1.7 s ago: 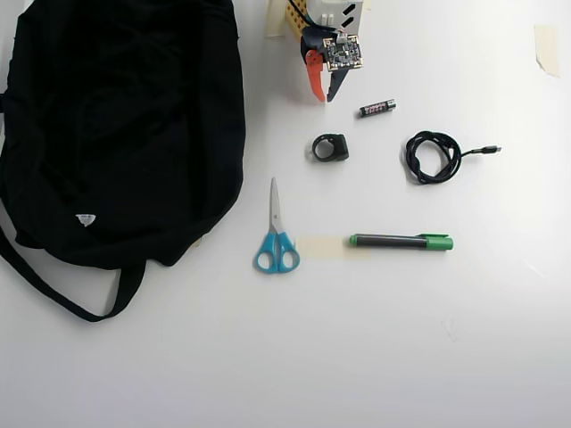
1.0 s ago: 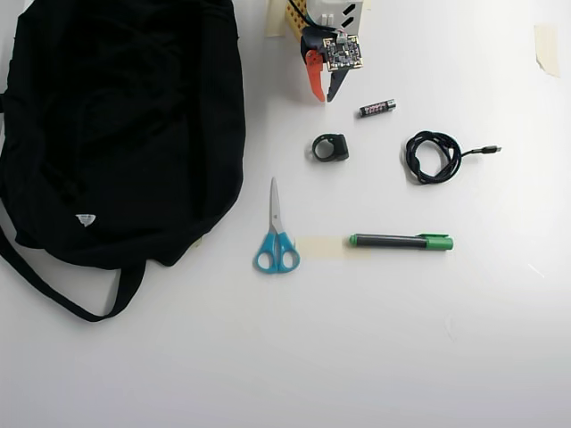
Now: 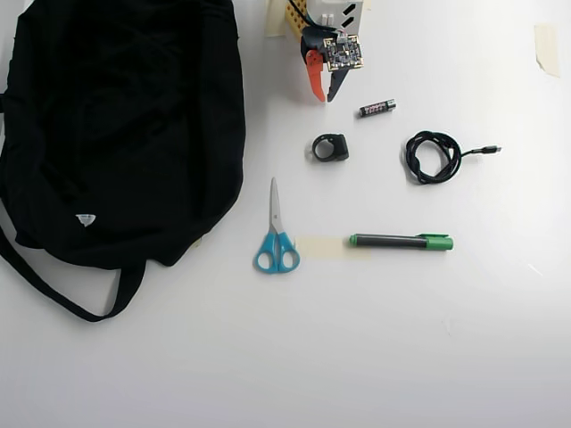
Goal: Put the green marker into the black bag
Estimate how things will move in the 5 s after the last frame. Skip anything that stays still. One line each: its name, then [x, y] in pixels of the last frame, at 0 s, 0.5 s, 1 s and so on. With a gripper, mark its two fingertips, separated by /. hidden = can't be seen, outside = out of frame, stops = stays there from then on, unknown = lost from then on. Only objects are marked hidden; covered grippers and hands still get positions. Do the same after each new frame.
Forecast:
gripper: [329, 103]/[329, 103] [329, 103]/[329, 103] [332, 103]/[332, 103] [339, 114]/[339, 114] [343, 135]/[343, 135] [351, 156]/[351, 156] [358, 185]/[357, 185] [363, 198]/[362, 198] [368, 215]/[368, 215] [368, 237]/[368, 237] [368, 237]/[368, 237]

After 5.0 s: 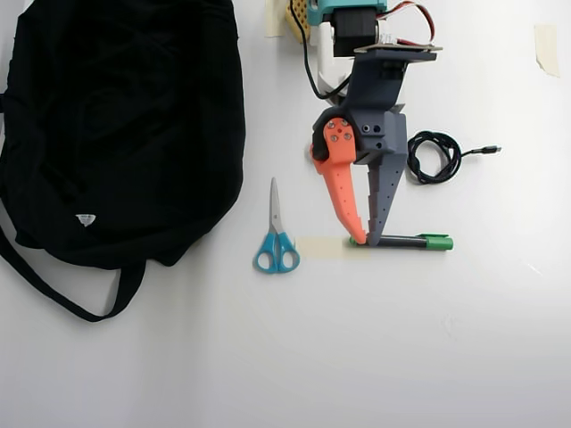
gripper: [368, 237]/[368, 237] [372, 237]/[372, 237] [366, 241]/[366, 241] [353, 218]/[353, 218] [361, 175]/[361, 175] [360, 173]/[360, 173] [362, 174]/[362, 174] [383, 171]/[383, 171] [417, 172]/[417, 172] [413, 186]/[413, 186] [414, 201]/[414, 201]

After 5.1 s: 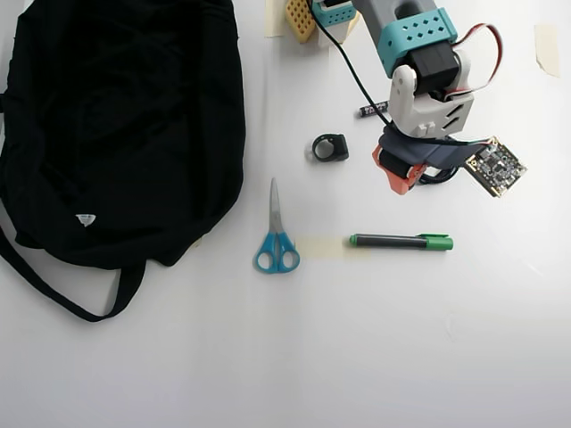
gripper: [413, 201]/[413, 201] [406, 216]/[406, 216] [409, 224]/[409, 224] [407, 228]/[407, 228] [413, 240]/[413, 240] [407, 237]/[407, 242] [411, 233]/[411, 233] [413, 234]/[413, 234] [415, 236]/[415, 236] [417, 252]/[417, 252] [411, 252]/[411, 252]

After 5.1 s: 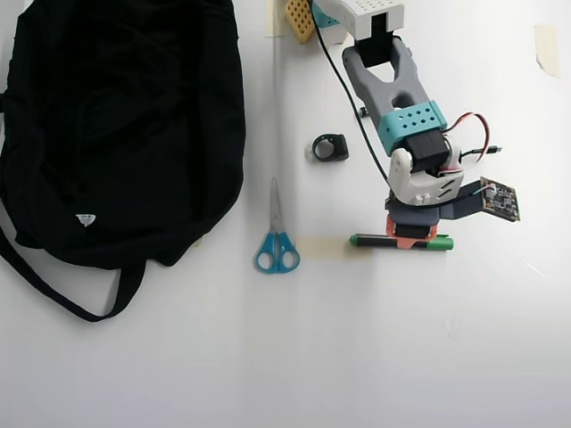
gripper: [411, 252]/[411, 252] [407, 242]/[407, 242] [408, 244]/[410, 259] [412, 243]/[414, 258] [409, 242]/[414, 272] [403, 240]/[407, 269] [391, 231]/[393, 260] [392, 233]/[395, 262] stops

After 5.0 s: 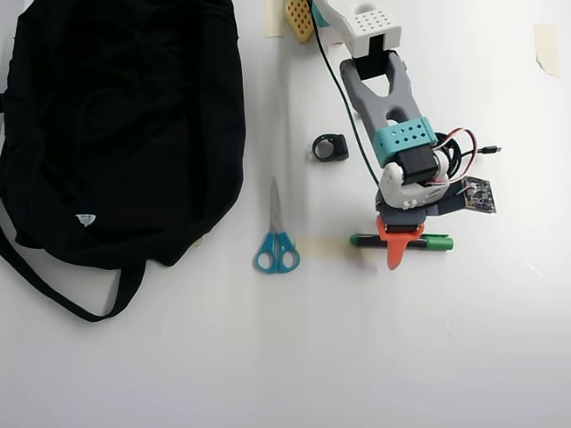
green marker: [401, 242] [401, 242] [401, 242] [401, 242] [401, 239] [401, 231] [400, 224] [400, 224] [399, 223] [399, 218] [408, 225]
gripper: [392, 236]/[396, 265] [396, 230]/[400, 259] [395, 230]/[400, 259] [395, 230]/[399, 253] [394, 230]/[397, 246] [391, 231]/[393, 247] [390, 230]/[390, 236] [390, 230]/[390, 236] [390, 230]/[390, 236] [390, 223]/[391, 229] [399, 227]/[399, 232]

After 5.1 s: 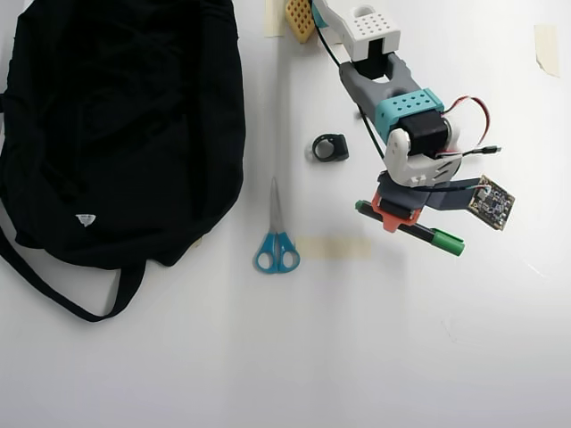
green marker: [410, 227] [411, 238] [391, 247] [380, 249] [368, 244] [354, 238] [350, 223] [337, 213] [281, 188] [168, 133] [100, 81]
gripper: [402, 228]/[401, 234] [407, 233]/[405, 238] [390, 237]/[387, 241] [386, 238]/[382, 242] [371, 239]/[367, 243] [354, 234]/[349, 238] [353, 217]/[349, 220] [355, 209]/[350, 213] [299, 192]/[293, 195] [179, 140]/[172, 139] [110, 89]/[103, 85]

